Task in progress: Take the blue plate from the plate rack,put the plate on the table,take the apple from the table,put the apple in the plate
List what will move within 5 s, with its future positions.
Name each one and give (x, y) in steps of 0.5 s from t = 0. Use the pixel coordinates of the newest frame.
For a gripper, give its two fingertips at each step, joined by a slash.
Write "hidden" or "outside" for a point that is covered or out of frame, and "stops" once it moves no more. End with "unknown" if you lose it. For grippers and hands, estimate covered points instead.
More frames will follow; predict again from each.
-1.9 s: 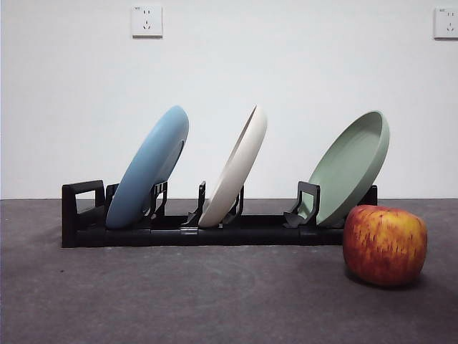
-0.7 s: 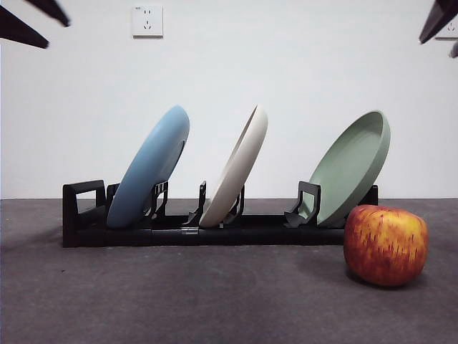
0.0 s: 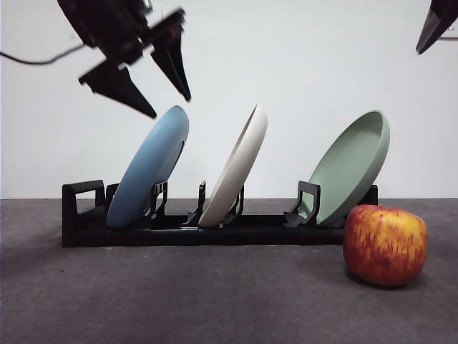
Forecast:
blue plate: (148, 167) (153, 156) (132, 42) (120, 39) (133, 226) (166, 279) stops
red and yellow apple: (385, 245) (385, 245) (385, 245) (385, 245) (385, 245) (385, 245) (386, 245) (393, 245) (303, 133) (208, 203) (187, 241)
left gripper: (155, 117)/(189, 100) (179, 111)/(190, 107) outside outside (195, 227)/(206, 222) (233, 317)/(243, 307) outside outside outside outside outside
right gripper: (418, 54)/(457, 75) (419, 54)/(457, 75) (419, 54)/(457, 75) (419, 54)/(457, 75) (419, 54)/(457, 75) (407, 64)/(453, 86) (354, 127)/(431, 150) (355, 242)/(430, 240) (262, 150)/(323, 166) (165, 230)/(234, 230) (140, 271)/(222, 262)

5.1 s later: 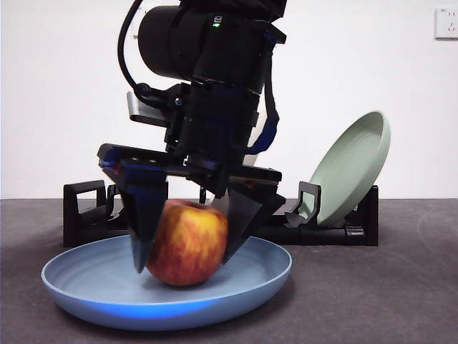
right gripper: (139, 272)/(223, 263) (157, 80)/(238, 107) outside (404, 81)/(407, 90) (406, 80)/(409, 89) (408, 80)/(410, 89) (408, 80)/(411, 90) (408, 80)/(411, 90) (408, 80)/(411, 90) (417, 83)/(420, 92) outside

